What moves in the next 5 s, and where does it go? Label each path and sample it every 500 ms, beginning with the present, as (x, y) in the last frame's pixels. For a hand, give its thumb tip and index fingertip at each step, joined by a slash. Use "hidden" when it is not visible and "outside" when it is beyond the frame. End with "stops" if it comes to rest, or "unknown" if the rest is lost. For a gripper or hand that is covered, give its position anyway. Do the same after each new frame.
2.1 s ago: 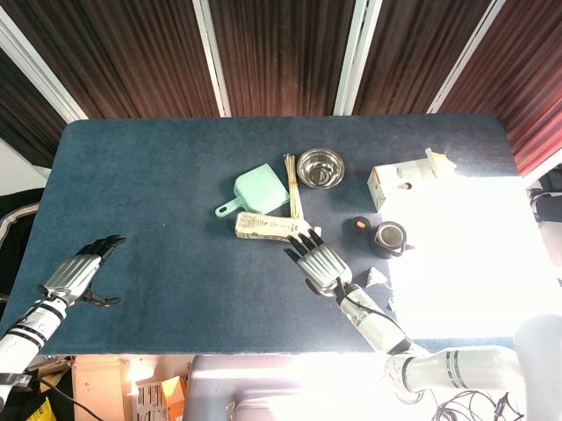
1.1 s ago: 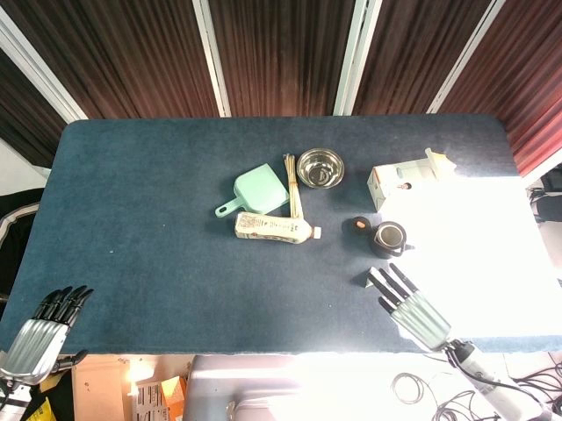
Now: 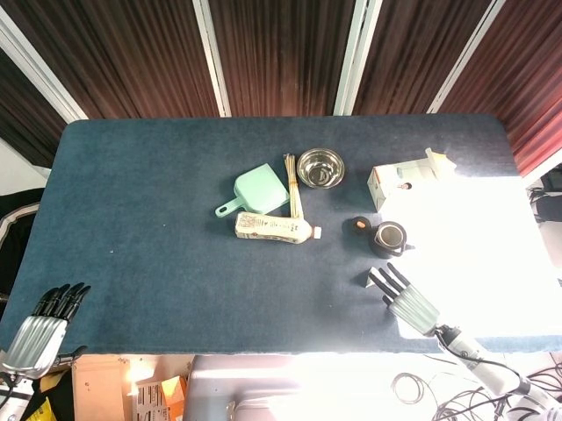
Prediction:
white pyramid tea bag: (376, 277) (376, 277) (376, 277) (376, 277) (376, 277) (370, 284) (348, 286) (374, 232) (382, 228) (377, 234) (386, 215)
right robot hand: (393, 310)/(384, 297) (392, 310)/(381, 299) (390, 309)/(380, 299) (389, 308)/(380, 299) (385, 308)/(375, 299) (373, 298)/(363, 287) (368, 269)/(360, 256) (382, 230)/(378, 216) (393, 207)/(392, 192) (405, 200)/(404, 186) (406, 201)/(405, 187)

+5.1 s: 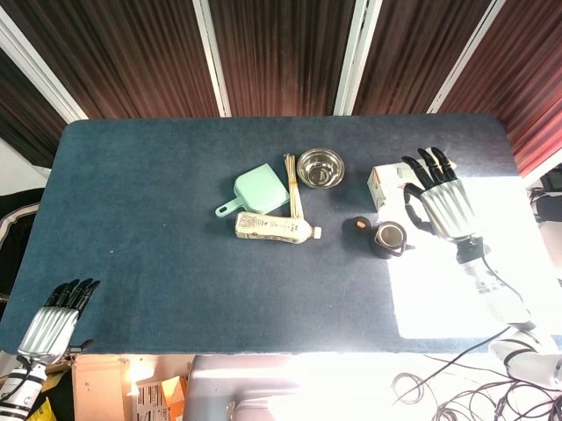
white pyramid tea bag: (387, 211) (391, 232) (392, 237) stops
left robot hand: (93, 340)/(99, 281) (94, 340)/(100, 281) (93, 341)/(98, 282) (92, 342)/(97, 282) (91, 342)/(97, 282) (90, 342)/(97, 281) (89, 343)/(94, 282) (87, 343)/(92, 283) stops
right robot hand: (407, 201)/(406, 187) (410, 205)/(409, 189) (413, 213)/(412, 198) (420, 228)/(418, 214) (428, 243)/(421, 220) (437, 257)/(423, 221) (441, 267)/(426, 228) (412, 250)/(404, 233) (407, 251)/(398, 232) (404, 254)/(395, 235) (407, 251)/(397, 231)

